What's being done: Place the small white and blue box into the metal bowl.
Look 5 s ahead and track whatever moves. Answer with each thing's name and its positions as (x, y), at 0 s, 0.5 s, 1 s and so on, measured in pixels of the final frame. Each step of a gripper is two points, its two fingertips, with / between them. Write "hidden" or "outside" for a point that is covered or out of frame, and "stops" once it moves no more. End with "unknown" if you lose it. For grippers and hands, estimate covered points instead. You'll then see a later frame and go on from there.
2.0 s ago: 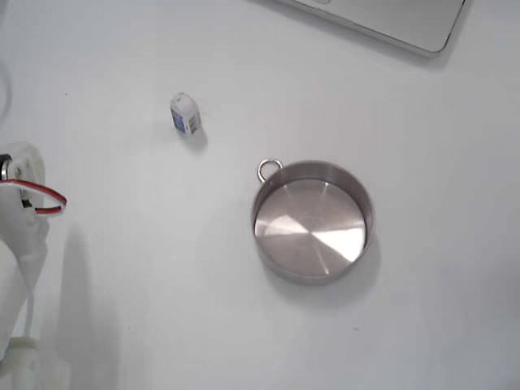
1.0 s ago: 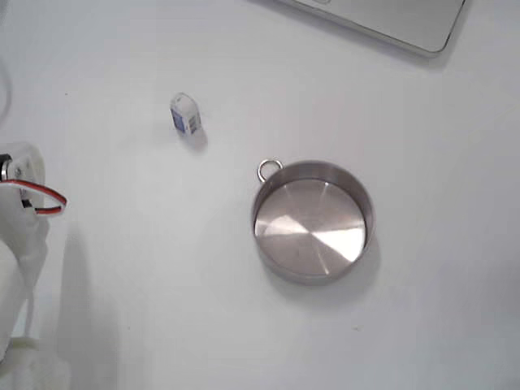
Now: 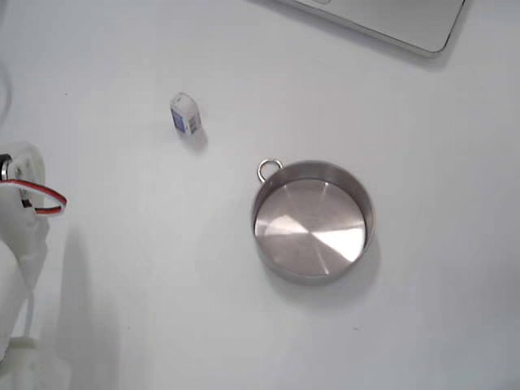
white robot gripper: outside outside outside outside outside outside (158, 84)/(164, 89) (191, 93)/(198, 99) (176, 89)/(225, 103) (152, 119)/(212, 133) (161, 104)/(221, 118)

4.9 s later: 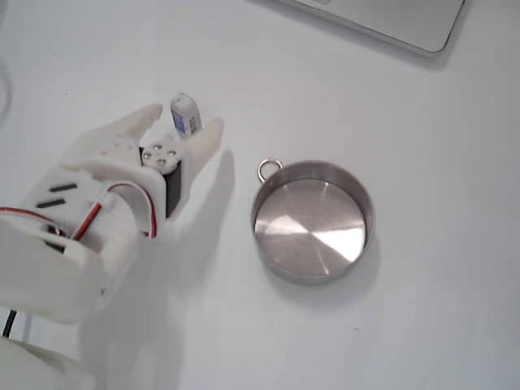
small white and blue box: (185, 114) (185, 114) (185, 113) (191, 115) (227, 125) (262, 134) (289, 148) (284, 179) (279, 209) (278, 216) (278, 216)
white robot gripper: (160, 106)/(220, 119) (166, 100)/(225, 113) (172, 95)/(218, 105) (185, 93)/(213, 101) (226, 101)/(249, 112) (266, 109)/(286, 123) (292, 109)/(307, 124) (256, 78)/(268, 86) (221, 46)/(229, 48) outside outside

